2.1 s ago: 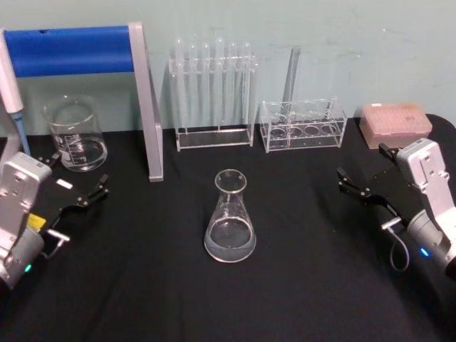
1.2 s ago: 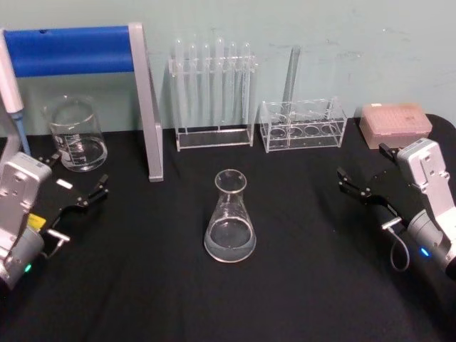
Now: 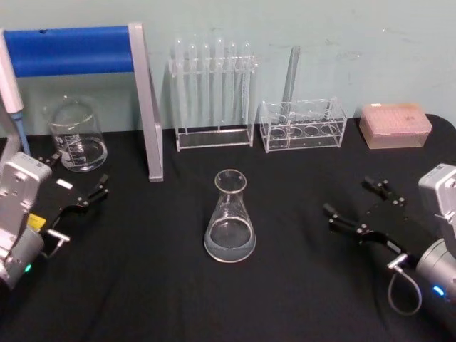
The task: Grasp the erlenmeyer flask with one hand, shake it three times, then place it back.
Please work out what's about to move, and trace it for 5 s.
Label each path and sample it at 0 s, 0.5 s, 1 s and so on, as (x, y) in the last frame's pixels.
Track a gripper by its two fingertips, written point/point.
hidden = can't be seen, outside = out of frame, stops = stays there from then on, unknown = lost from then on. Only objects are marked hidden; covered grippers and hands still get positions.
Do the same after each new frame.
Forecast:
glass erlenmeyer flask: (230, 219) (230, 219) (230, 219) (230, 219) (230, 219) (230, 219) (231, 219) (234, 211) (238, 193) (242, 175) (232, 182)
robot's right gripper: (327, 207)/(364, 181) (283, 217)/(317, 190) (247, 214)/(280, 186) (223, 207)/(256, 178) (210, 201)/(242, 172) (209, 200)/(241, 171) (213, 195)/(235, 175) (218, 190)/(233, 177) (225, 160)/(240, 147) (230, 145)/(247, 132) (220, 151)/(236, 138)

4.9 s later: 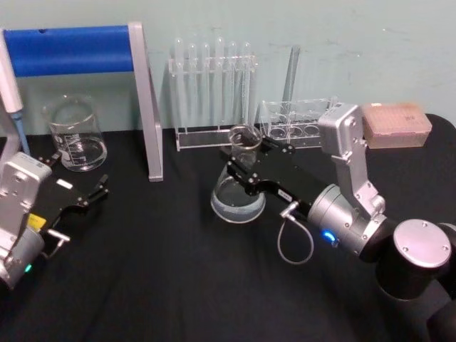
glass erlenmeyer flask: (240, 178) (199, 197) (175, 215) (210, 192) (252, 167) (278, 151) (241, 175) (204, 198) (213, 191) (258, 162) (287, 147)
robot's right gripper: (225, 149)/(241, 137) (184, 168)/(200, 153) (154, 188)/(170, 171) (200, 151)/(216, 138) (253, 124)/(270, 114) (273, 117)/(291, 108) (226, 138)/(243, 127) (183, 171)/(199, 156) (193, 164)/(210, 150) (249, 129)/(267, 119) (278, 116)/(296, 108)

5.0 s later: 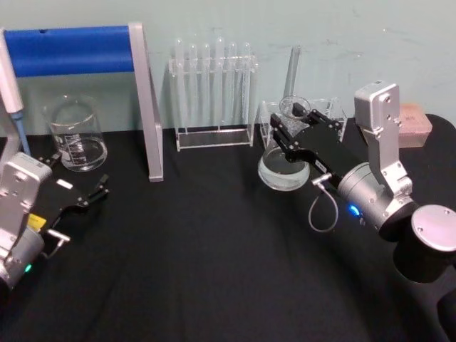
glass erlenmeyer flask: (287, 147) (274, 154) (232, 181) (206, 202) (206, 202) (240, 178) (282, 158) (279, 159) (265, 166) (252, 172) (250, 177)
robot's right gripper: (278, 116)/(296, 108) (261, 125)/(279, 115) (216, 153)/(233, 140) (184, 179)/(200, 163) (183, 179)/(199, 163) (227, 146)/(244, 133) (275, 126)/(293, 116) (283, 123)/(301, 114) (256, 135)/(273, 124) (237, 144)/(254, 132) (235, 149)/(251, 137)

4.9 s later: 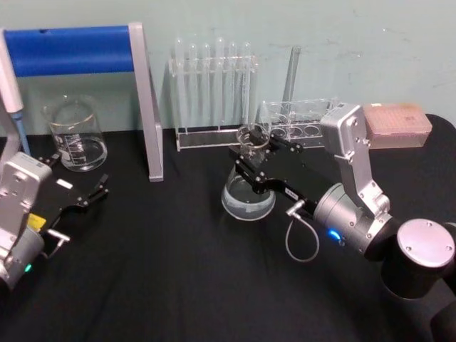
glass erlenmeyer flask: (250, 175) (248, 186) (246, 199) (246, 207) (245, 210) stops
robot's right gripper: (235, 148)/(252, 135) (233, 159)/(249, 147) (231, 172)/(247, 160) (230, 180)/(246, 168) (229, 184)/(245, 173) (229, 185)/(245, 173) (222, 190)/(253, 167) (220, 192)/(255, 166) (233, 209)/(267, 182) (277, 217)/(312, 192) (305, 180)/(345, 160)

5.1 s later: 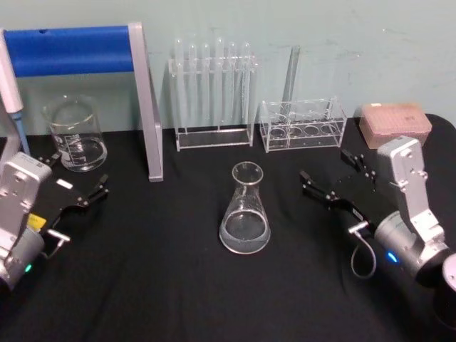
robot's right gripper: (305, 174)/(344, 153) (300, 167)/(339, 144) stops

